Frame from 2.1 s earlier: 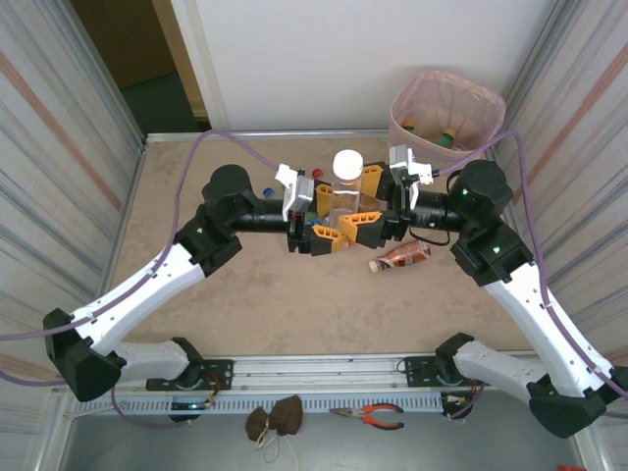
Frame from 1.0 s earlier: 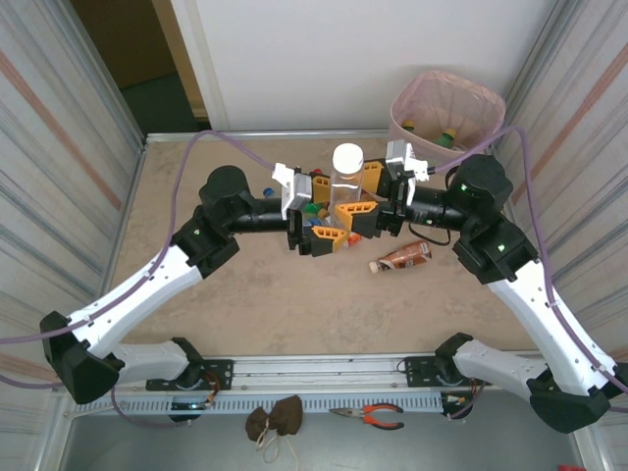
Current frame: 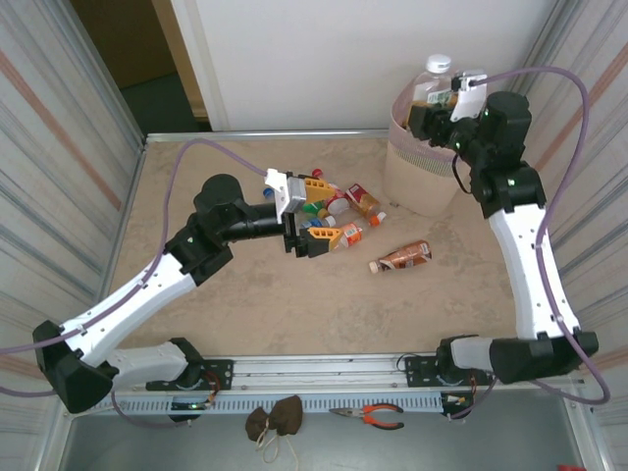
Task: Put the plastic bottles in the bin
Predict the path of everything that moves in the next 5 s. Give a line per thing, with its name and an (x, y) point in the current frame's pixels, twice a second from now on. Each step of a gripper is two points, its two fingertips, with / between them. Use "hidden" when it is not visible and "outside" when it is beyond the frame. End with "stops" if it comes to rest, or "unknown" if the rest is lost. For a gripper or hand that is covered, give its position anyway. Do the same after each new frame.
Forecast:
clear square bottle with white cap: (430, 98) (463, 98) hidden hidden hidden (450, 143) stops
robot's left gripper: (335, 195)/(342, 232) (331, 200)/(339, 236) (329, 204)/(338, 239) (326, 212)/(335, 246) (326, 217)/(335, 250) (327, 215)/(335, 248) (325, 214)/(335, 245) (319, 204)/(336, 226) (285, 203)/(309, 209) (267, 208)/(292, 204) (274, 210)/(297, 203)
robot's right gripper: (417, 105)/(442, 101) (459, 90)/(481, 102) (455, 113)/(477, 122) (459, 127)/(479, 136) (450, 143)/(471, 153) (446, 136)/(472, 149) (458, 109)/(487, 124) (462, 124)/(495, 136) (458, 166)/(489, 177) (450, 188)/(480, 198) (451, 191)/(481, 202)

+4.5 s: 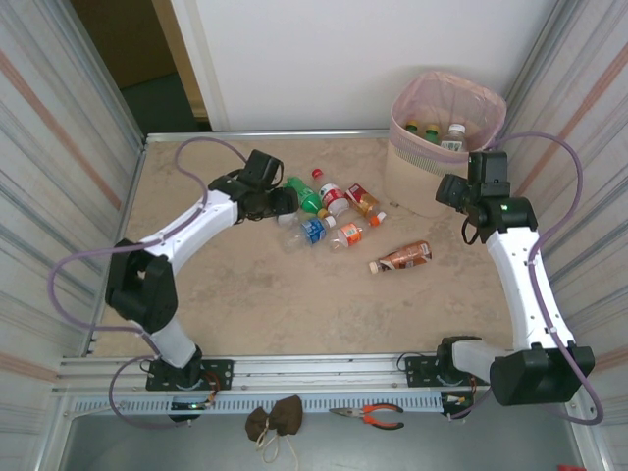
water bottle with blue cap: (281, 209) (281, 209) (281, 209) (280, 210) (279, 210) (277, 204) (278, 187) (286, 165) (302, 174) (310, 184) (314, 186)
robot's left gripper: (267, 208)/(292, 204) (274, 210)/(297, 204) (273, 222)/(295, 215) (274, 227)/(294, 220) (274, 230)/(292, 224) (268, 222)/(286, 216) (269, 199)/(286, 197) (290, 181)/(302, 187) (310, 187)/(315, 203) (323, 196)/(324, 217) (325, 197)/(326, 219)
robot's right gripper: (450, 188)/(480, 198) (451, 191)/(481, 202) (451, 192)/(481, 203) (450, 191)/(479, 202) (450, 191)/(479, 202) (449, 191)/(477, 202) (439, 180)/(468, 189) (411, 171)/(435, 164) (360, 198)/(373, 170) (327, 192)/(336, 157) (311, 190)/(315, 160)

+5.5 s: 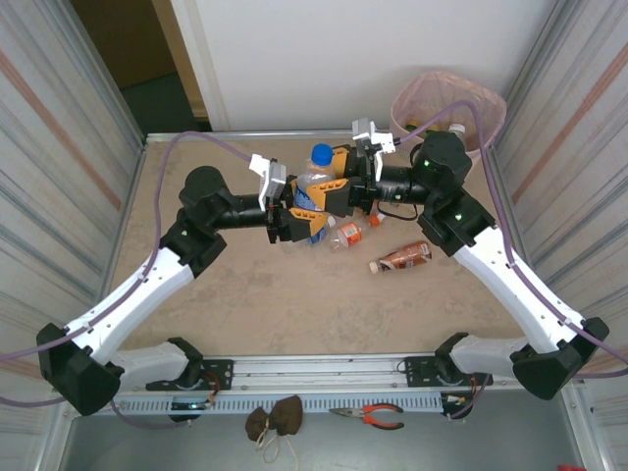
water bottle with blue cap: (314, 186) (316, 184) (358, 151) (420, 113) (449, 95) (447, 106) (441, 132) hidden hidden hidden hidden
robot's left gripper: (325, 197)/(326, 219) (325, 194)/(327, 221) (319, 186)/(325, 218) (314, 187)/(320, 221) (318, 189)/(327, 219) (322, 194)/(330, 221) stops
robot's right gripper: (310, 187)/(312, 166) (310, 184)/(313, 164) (347, 151)/(356, 136) (416, 105)/(432, 96) (449, 83)/(463, 76) (435, 103)/(446, 99) (425, 135)/(435, 131) (416, 147)/(432, 138) (428, 124)/(443, 118) (436, 136)/(443, 134) (429, 152)/(435, 150)

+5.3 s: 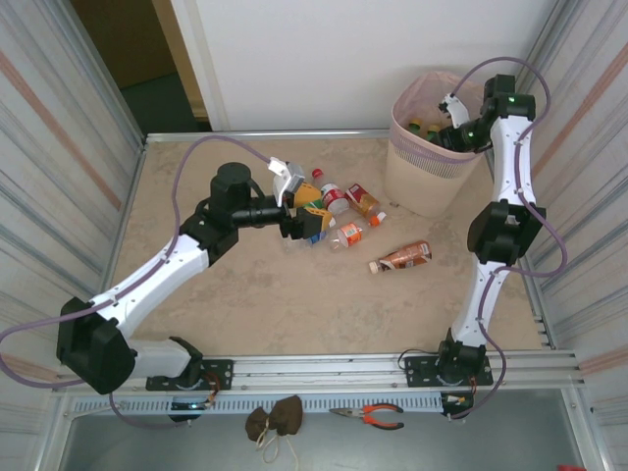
Pocari Sweat bottle with blue label: (307, 234) (307, 234) (307, 234) (307, 234) (307, 234) (307, 234) (304, 237) (309, 205) (315, 172) (331, 172) (334, 174)
robot's left gripper: (321, 196)/(331, 217) (312, 212)/(326, 229) (296, 223)/(311, 240) (288, 229)/(304, 248) (286, 233)/(300, 248) (288, 239)/(299, 252) (284, 244)/(295, 256) (302, 217)/(312, 229) (317, 188)/(325, 201) (337, 188)/(338, 208) (343, 190)/(342, 213)
robot's right gripper: (428, 150)/(435, 147) (440, 115)/(452, 111) (430, 142)/(444, 139) (419, 162)/(433, 158) (412, 169)/(427, 164) (409, 172)/(423, 167) (408, 174)/(422, 168) (390, 175)/(405, 167) (361, 179)/(374, 162) (341, 192)/(352, 162) (329, 193)/(335, 160)

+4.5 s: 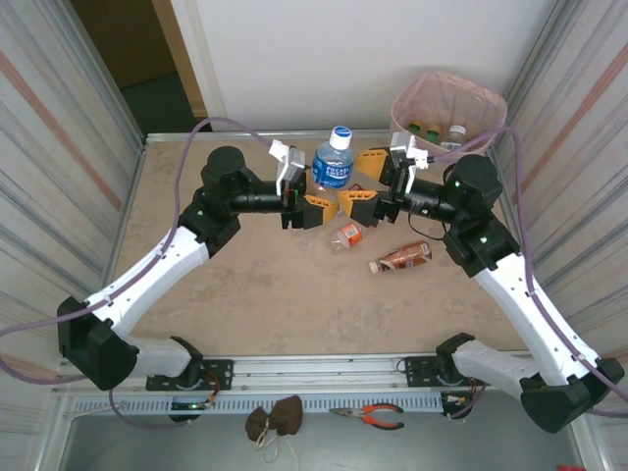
Pocari Sweat bottle with blue label: (331, 172) (334, 174) (335, 174) (336, 171) (356, 153) (419, 96) (436, 98) (450, 102) (449, 109) (449, 115) (449, 116)
robot's left gripper: (337, 188)/(338, 208) (343, 190)/(342, 213) (344, 190)/(342, 213) (344, 186)/(341, 216) (316, 185)/(322, 221) (310, 188)/(318, 223) (309, 186)/(319, 217) (316, 191)/(325, 219) stops
robot's right gripper: (341, 192)/(352, 162) (329, 193)/(335, 160) (324, 197)/(327, 171) (324, 194)/(327, 171) (341, 171)/(348, 151) (403, 109)/(420, 101) (444, 106)/(463, 96) (445, 114)/(463, 101) (448, 123)/(469, 105) (449, 113)/(476, 94) (484, 101)/(499, 97)

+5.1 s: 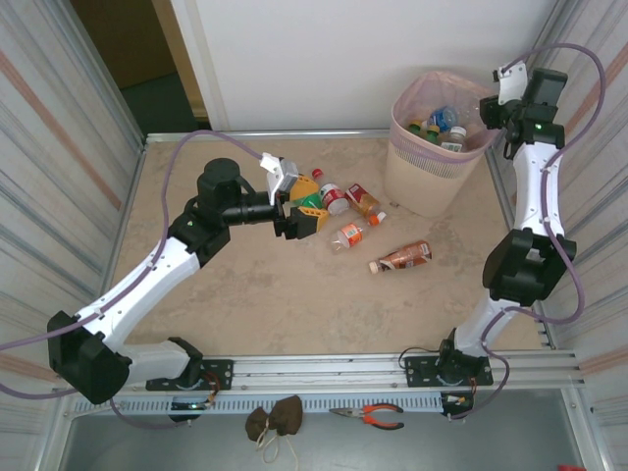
Pocari Sweat bottle with blue label: (449, 116) (447, 121) (447, 125) stops
robot's left gripper: (319, 190)/(327, 216) (319, 190)/(327, 215) (320, 191)/(328, 216) (320, 191)/(329, 215) (320, 191)/(329, 215) (319, 191)/(330, 213) (311, 192)/(330, 202) (299, 186)/(322, 184) (278, 182)/(301, 170) (284, 197)/(303, 182) (291, 198)/(304, 185)
robot's right gripper: (486, 102)/(498, 99) (465, 106)/(469, 105) (468, 114)/(473, 113) (463, 104)/(469, 103) (457, 112)/(461, 111) (457, 109)/(463, 107) (465, 110)/(475, 109) (457, 147)/(467, 147) (454, 150)/(465, 149) (452, 154)/(463, 152) (451, 156)/(462, 154)

